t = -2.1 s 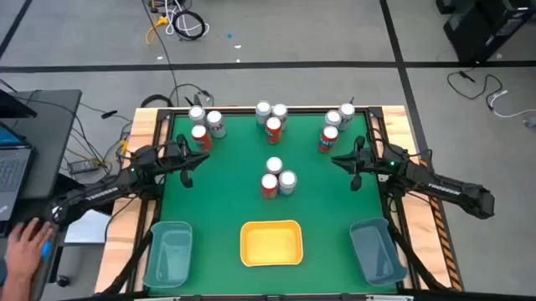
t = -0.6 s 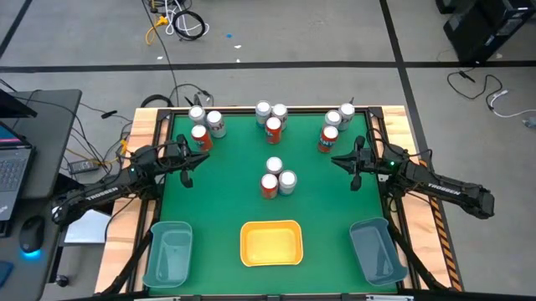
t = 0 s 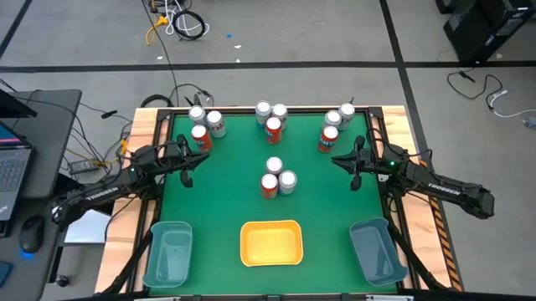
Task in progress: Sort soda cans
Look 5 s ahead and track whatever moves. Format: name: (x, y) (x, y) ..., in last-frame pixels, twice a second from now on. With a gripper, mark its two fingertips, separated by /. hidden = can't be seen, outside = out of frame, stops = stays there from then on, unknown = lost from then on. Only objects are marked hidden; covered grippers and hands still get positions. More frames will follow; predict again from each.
blue-gray plastic bin: (378, 252) (378, 252) (378, 252) (378, 252) (378, 252) (378, 252) (378, 252) (378, 252) (370, 244) (359, 235) (349, 226)
robot's right gripper: (331, 160)/(331, 158) (331, 160)/(331, 158) (331, 160)/(331, 158) (341, 144)/(341, 142) (328, 125)/(330, 122) (325, 133)/(335, 123) (343, 185)/(346, 172) (349, 226)/(349, 212) (361, 229)/(357, 215) (351, 222)/(350, 219) (333, 198)/(333, 197)

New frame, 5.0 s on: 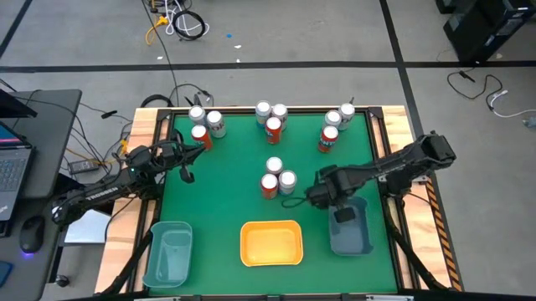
blue-gray plastic bin: (349, 226) (339, 219) (337, 218) (337, 218) (337, 218) (337, 218) (337, 218) (337, 218) (333, 217) stops
red soda can: (327, 140) (327, 140) (327, 140) (327, 140) (327, 140) (328, 141) (328, 144) (343, 190) hidden hidden (320, 231)
robot's right gripper: (333, 198)/(333, 197) (324, 191)/(323, 187) (316, 156)/(321, 142) (326, 134)/(338, 121) (325, 138)/(338, 128) (321, 141)/(331, 132) (322, 146)/(332, 134) (329, 199)/(342, 188) (320, 227)/(332, 216) (320, 228)/(333, 217) (316, 230)/(328, 219)

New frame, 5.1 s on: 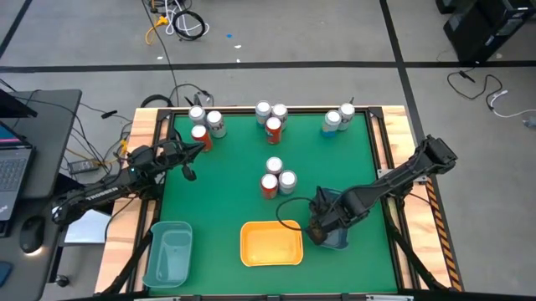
red soda can: (269, 186) (269, 186) (269, 186) (269, 186) (269, 186) (276, 190) (283, 194) (290, 197) hidden hidden hidden
robot's right gripper: (315, 230)/(328, 218) (306, 234)/(320, 220) (295, 211)/(305, 195) (270, 178)/(273, 159) (269, 189)/(266, 171) (271, 194)/(266, 179) (268, 196)/(263, 179) (291, 201)/(295, 183) (327, 214)/(337, 199) (346, 221)/(357, 208) (335, 226)/(346, 213)

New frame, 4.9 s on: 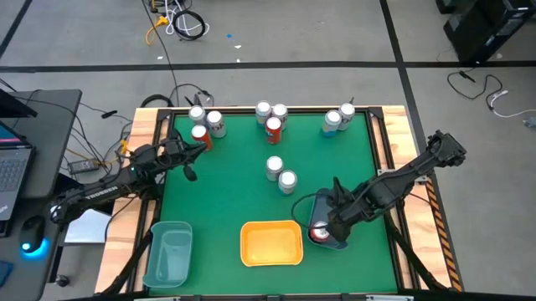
robot's right gripper: (337, 225)/(347, 212) (334, 228)/(344, 215) (332, 232)/(342, 219) (330, 234)/(340, 220) (334, 228)/(344, 215) (331, 205)/(342, 193) (319, 201)/(330, 190) (312, 200)/(325, 185) (325, 198)/(332, 185) (336, 227)/(337, 226) (330, 233)/(330, 233)

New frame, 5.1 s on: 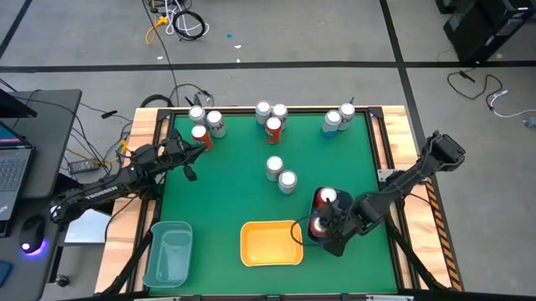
red soda can: (273, 130) (273, 130) (273, 130) (273, 130) (273, 130) (273, 130) (273, 131) (272, 131) (292, 144) (326, 164) (345, 187)
robot's right gripper: (329, 231)/(329, 231) (335, 225)/(335, 225) (333, 203)/(333, 203) (332, 200)/(332, 199) (313, 156)/(316, 153) (267, 131)/(278, 120) (265, 129)/(281, 119) (266, 129)/(279, 122) (274, 132)/(285, 122) (324, 165)/(336, 154) (345, 186)/(357, 176)

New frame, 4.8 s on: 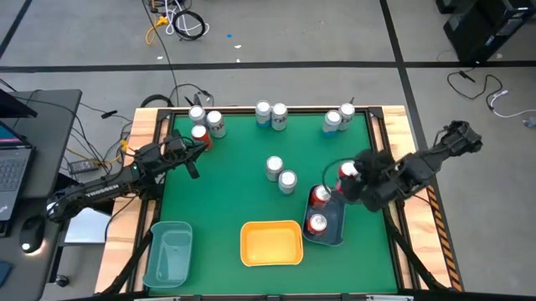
red soda can: (317, 224) (317, 224) (314, 227) (313, 228) (313, 232) (314, 232) (312, 231) (310, 233) (312, 237) stops
red soda can: (346, 176) (343, 203) (335, 218) (331, 219) (330, 222) (329, 222) (323, 217) (325, 220) (328, 224) (330, 228) (331, 231)
robot's right gripper: (342, 177)/(354, 166) (337, 201)/(349, 191) (329, 218)/(339, 207) (327, 222)/(336, 210) (328, 236)/(338, 219) (329, 227)/(336, 216) (321, 221)/(328, 209) (325, 227)/(331, 215) (330, 233)/(336, 221) (329, 239)/(337, 222) (333, 237)/(340, 221)

